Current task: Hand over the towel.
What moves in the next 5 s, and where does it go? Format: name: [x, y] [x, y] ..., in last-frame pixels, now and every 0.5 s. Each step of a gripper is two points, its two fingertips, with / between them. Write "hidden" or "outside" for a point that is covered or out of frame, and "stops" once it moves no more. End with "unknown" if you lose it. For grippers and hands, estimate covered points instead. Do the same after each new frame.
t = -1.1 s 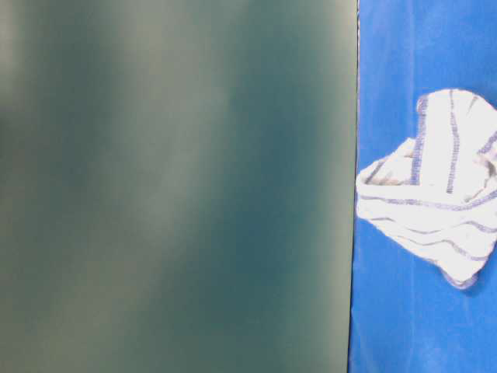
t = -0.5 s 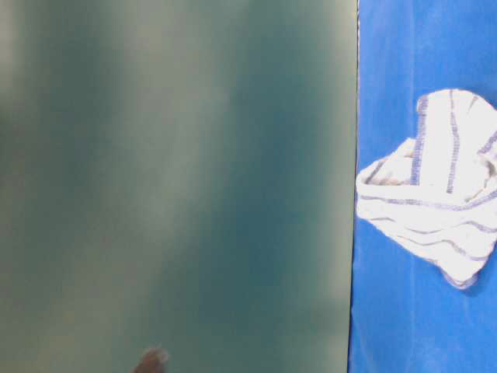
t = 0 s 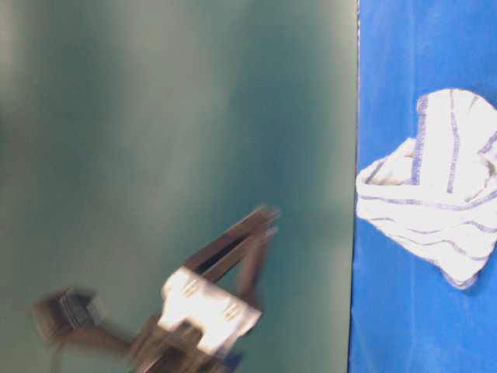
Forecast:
white towel with blue stripes: [441, 190] [453, 188] [445, 186] [286, 180] [178, 181] [161, 183] [161, 196] [150, 230] [148, 225] [145, 209] [129, 153]
left gripper: [275, 214]/[266, 207] [419, 187]/[410, 178] [422, 176]/[417, 170] [234, 168]/[228, 163] [107, 174]/[103, 171] [88, 175]/[83, 173] [90, 174]/[86, 172] [87, 174]/[83, 172] [81, 175]/[80, 175] [77, 170]/[87, 183] [60, 234]/[86, 236]
right gripper: outside outside outside outside outside outside [179, 141]/[183, 127] [171, 245]/[173, 224] [171, 239]/[172, 230] [165, 224]/[167, 216] [147, 152]/[150, 146]

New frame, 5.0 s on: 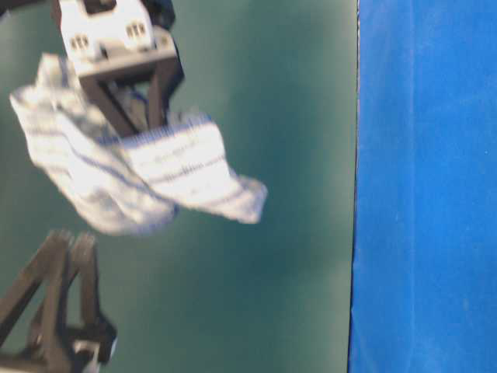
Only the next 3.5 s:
white towel with blue stripes: [129, 154] [167, 114] [335, 159] [423, 186] [425, 195] [431, 224] [441, 227] [441, 227]
left gripper: [61, 232]/[86, 235] [40, 297]/[70, 290] [43, 301]/[72, 292] [45, 300]/[73, 291] [46, 299]/[74, 291] [46, 299]/[74, 291] [45, 300]/[73, 291] [42, 305]/[71, 295]
right gripper: [148, 153]/[150, 148] [184, 105]/[187, 99] [358, 149]/[358, 144] [452, 178]/[450, 171] [423, 178]/[421, 168] [271, 141]/[269, 134] [101, 52]/[81, 42] [119, 37]/[103, 26]

